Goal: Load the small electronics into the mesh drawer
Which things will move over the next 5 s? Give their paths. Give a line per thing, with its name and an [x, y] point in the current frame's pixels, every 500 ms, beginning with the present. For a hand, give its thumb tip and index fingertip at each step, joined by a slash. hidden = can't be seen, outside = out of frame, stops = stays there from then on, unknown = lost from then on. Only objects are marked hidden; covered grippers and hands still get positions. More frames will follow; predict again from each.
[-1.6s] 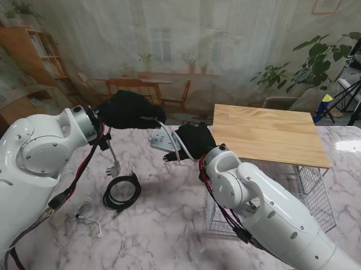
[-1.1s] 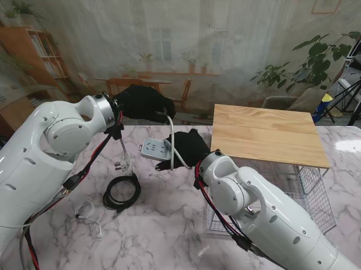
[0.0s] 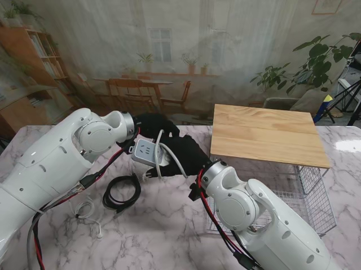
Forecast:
white power strip with cord: [150, 154] [155, 147] [159, 140] [160, 139] [162, 138] [167, 133] [171, 130] [172, 133] [170, 137] [167, 143] [159, 151]
left hand: [166, 140]/[175, 138] [167, 152]/[176, 153] [169, 164]/[178, 168] [160, 161]/[170, 163] [159, 164]/[168, 165] [170, 184]/[176, 179] [163, 192]/[170, 187] [153, 189]/[161, 183] [153, 168]/[162, 161] [160, 140]/[168, 134] [167, 125]/[175, 120]
right hand: [146, 174]/[159, 146] [150, 168]/[162, 140] [153, 161]/[166, 134] [153, 160]/[166, 133] [155, 158]/[168, 131] [159, 152]/[174, 126] [164, 148]/[178, 124] [166, 150]/[178, 127] [164, 154]/[175, 132] [161, 161]/[171, 137] [155, 168]/[166, 143]

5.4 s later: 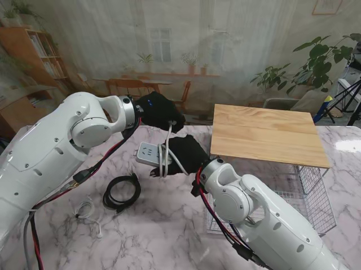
white power strip with cord: [155, 155] [157, 154] [157, 153] [159, 152] [166, 146] [189, 141] [221, 156] [247, 172] [251, 175] [245, 184] [244, 190]
left hand: [173, 130]/[181, 125] [172, 139]/[183, 134] [165, 143]/[192, 125] [153, 145]/[191, 118] [144, 146]/[173, 113] [137, 142]/[148, 112] [130, 148]/[137, 123] [125, 153]/[128, 134] [125, 156]/[130, 137] [126, 159]/[130, 140] [128, 161]/[132, 142]
right hand: [150, 174]/[161, 147] [152, 173]/[163, 146] [152, 172]/[164, 145] [154, 171]/[166, 145] [160, 164]/[173, 139] [181, 158]/[196, 135] [213, 173]/[228, 150] [239, 188]/[254, 166] [246, 192]/[258, 169] [244, 201]/[252, 180] [246, 205]/[252, 184]

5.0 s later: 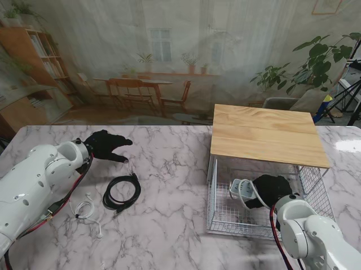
white power strip with cord: [244, 190] [243, 186] [244, 184] [255, 190] [258, 193] [259, 196] [259, 200] [265, 204] [267, 205] stops
left hand: [128, 161]/[132, 142] [129, 161]/[134, 143] [129, 162]/[134, 144] [130, 163]/[134, 145] [129, 162]/[134, 145] [129, 162]/[134, 145] [129, 163]/[134, 145] [128, 163]/[134, 145] [128, 163]/[133, 145] [128, 163]/[133, 145] [127, 169]/[135, 152]
right hand: [246, 205]/[252, 184] [246, 199]/[251, 179] [241, 196]/[253, 172] [248, 199]/[253, 168] [249, 199]/[251, 172] [250, 200]/[250, 174] [250, 202]/[249, 167] [255, 203]/[251, 170] [255, 203]/[254, 171] [254, 207]/[256, 174] [252, 210]/[256, 174]

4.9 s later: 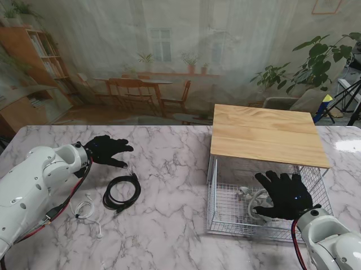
coiled black cable: [122, 193] [122, 193] [122, 193] [122, 193] [120, 195] [118, 193] [124, 184] [128, 174] [139, 159] [160, 147] [179, 141]
left hand: [127, 166]/[133, 149] [128, 181]/[142, 165] [129, 187]/[145, 175] [131, 186]/[143, 178] [133, 186]/[143, 180] [134, 182]/[142, 177] [136, 169]/[143, 163] [136, 158]/[143, 152] [145, 142]/[152, 136] [167, 127]/[174, 120] [187, 121]/[194, 114]
right hand: [253, 210]/[257, 175] [249, 209]/[252, 173] [246, 208]/[247, 172] [244, 208]/[245, 171] [243, 207]/[244, 171] [242, 205]/[244, 170] [239, 202]/[242, 168] [233, 198]/[237, 165] [220, 187]/[227, 159] [200, 171]/[212, 144] [186, 156]/[201, 132]

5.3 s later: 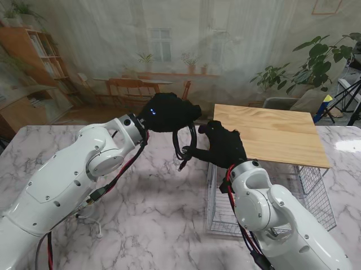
coiled black cable: [185, 142] [194, 141] [207, 138] [228, 150] [243, 168] [247, 186] [245, 199] [237, 205] stops
left hand: [193, 120]/[201, 114] [193, 125]/[202, 115] [174, 131]/[186, 108] [145, 145]/[154, 126] [131, 160]/[138, 144] [128, 168]/[135, 153] [126, 174]/[133, 159] [121, 177]/[130, 160] [106, 180]/[115, 164] [89, 188]/[99, 176] [89, 201]/[102, 191]
right hand: [182, 150]/[199, 129] [189, 142]/[195, 127] [203, 134]/[208, 124] [229, 140]/[233, 132] [244, 156]/[248, 148] [247, 173]/[249, 163] [245, 183]/[248, 171] [238, 184]/[247, 169] [241, 181]/[252, 162] [245, 176]/[255, 157] [246, 175]/[257, 157]

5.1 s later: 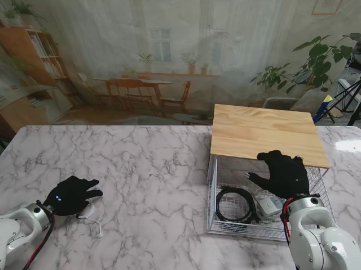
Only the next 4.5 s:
coiled white earphones: [86, 212] [86, 212] [86, 212] [85, 210] [84, 207] [86, 205] [90, 197] [99, 183] [126, 152] [163, 134]
left hand: [89, 203]/[103, 194] [88, 204]/[99, 194] [88, 204]/[97, 196] [89, 203]/[98, 196] [90, 202]/[99, 194] [90, 198]/[97, 190] [90, 187]/[97, 181] [98, 174]/[105, 168] [124, 142]/[131, 136] [161, 122]/[169, 115]
right hand: [246, 175]/[257, 157] [247, 174]/[259, 157] [247, 174]/[259, 157] [248, 174]/[259, 157] [248, 174]/[260, 157] [248, 174]/[260, 157] [249, 173]/[260, 156] [247, 172]/[258, 154] [241, 173]/[249, 151] [228, 168]/[237, 144]

